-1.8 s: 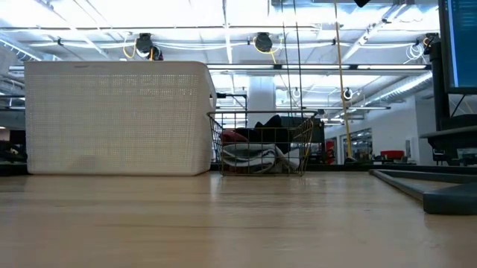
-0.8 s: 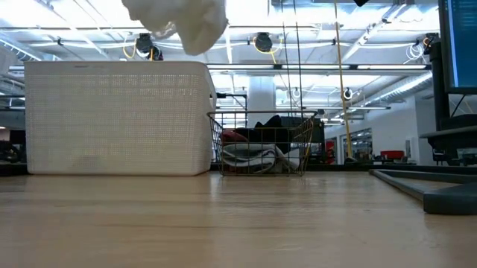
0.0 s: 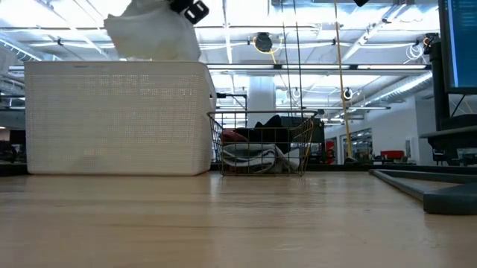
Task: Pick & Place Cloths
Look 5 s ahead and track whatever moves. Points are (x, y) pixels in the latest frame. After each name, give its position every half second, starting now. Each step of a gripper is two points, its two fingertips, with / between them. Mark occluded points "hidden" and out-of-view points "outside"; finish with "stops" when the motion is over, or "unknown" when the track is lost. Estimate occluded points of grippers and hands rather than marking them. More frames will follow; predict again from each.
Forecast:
white cloth: (153, 45) (142, 77) (137, 89) hidden hidden hidden hidden hidden hidden hidden hidden
robot's left gripper: (176, 7)/(178, 9) (164, 49)/(166, 50) (158, 66)/(160, 67) (146, 96)/(149, 97) (140, 117)/(143, 118) (137, 115)/(154, 119) (160, 84)/(178, 84) (176, 47)/(191, 39) (178, 9)/outside outside outside

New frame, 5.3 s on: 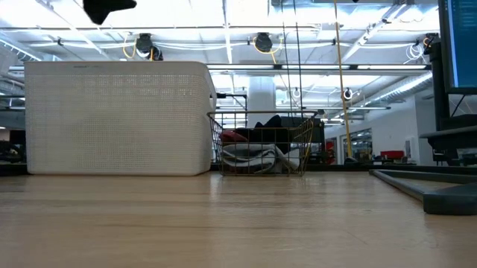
robot's left gripper: (139, 3)/outside (113, 17)/outside (102, 29)/(77, 0) (102, 35)/(72, 6) (103, 41)/(70, 12) (106, 43)/(75, 15) (105, 40)/(73, 12) (87, 9)/outside (106, 20)/outside (113, 30)/outside (113, 31)/outside
robot's right gripper: outside outside outside (392, 14)/(392, 14) (387, 42)/(387, 42) (382, 73)/(382, 74) (381, 82)/(381, 82) stops

